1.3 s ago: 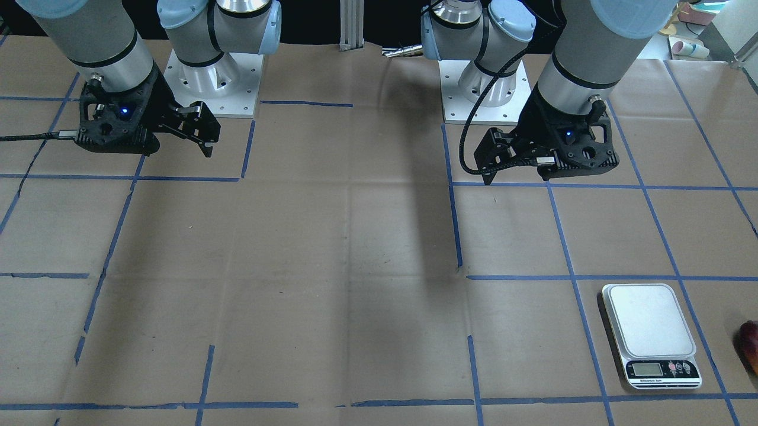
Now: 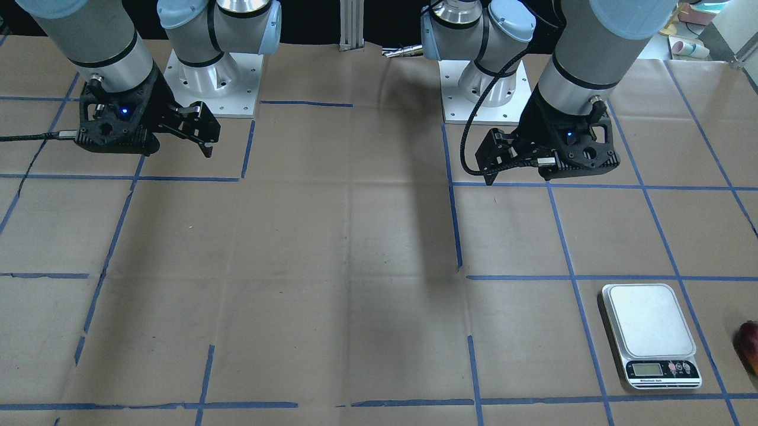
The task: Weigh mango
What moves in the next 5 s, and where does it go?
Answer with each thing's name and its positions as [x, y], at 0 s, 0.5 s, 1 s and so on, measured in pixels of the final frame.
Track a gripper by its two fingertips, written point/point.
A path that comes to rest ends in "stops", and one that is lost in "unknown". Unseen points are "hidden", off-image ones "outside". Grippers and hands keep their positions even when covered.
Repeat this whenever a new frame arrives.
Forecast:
red-yellow mango: [756, 349] [756, 349] [756, 349] [756, 349] [756, 349] [756, 349] [756, 349] [756, 338] [732, 331] [694, 326] [669, 322]
robot's left gripper: [541, 178]/[488, 181] [554, 183]/[502, 188] [653, 203]/[607, 209] [732, 249]/[697, 260] outside/[756, 330] outside/[747, 349] outside/[742, 353] outside/[756, 348] [716, 325]/[690, 326] [681, 320]/[654, 319] [672, 320]/[642, 319]

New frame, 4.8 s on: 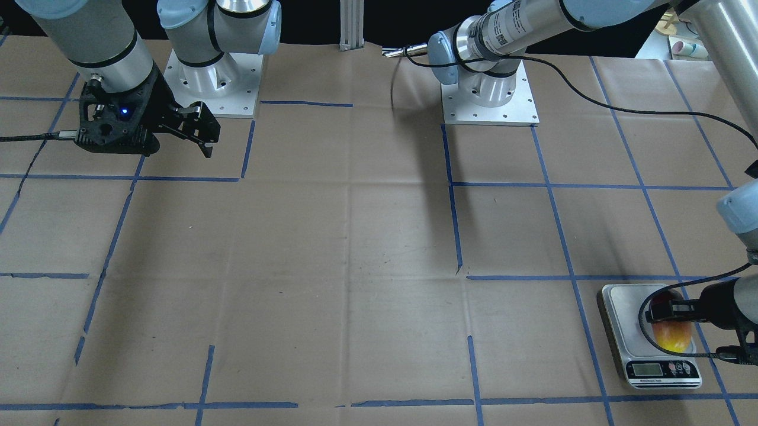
robot's left gripper: [674, 320]/[645, 319] [681, 319]/[639, 318] [671, 289]/[620, 288] [570, 227]/[514, 224] [522, 193]/[467, 196] [521, 189]/[466, 194] [524, 188]/[469, 193] stops

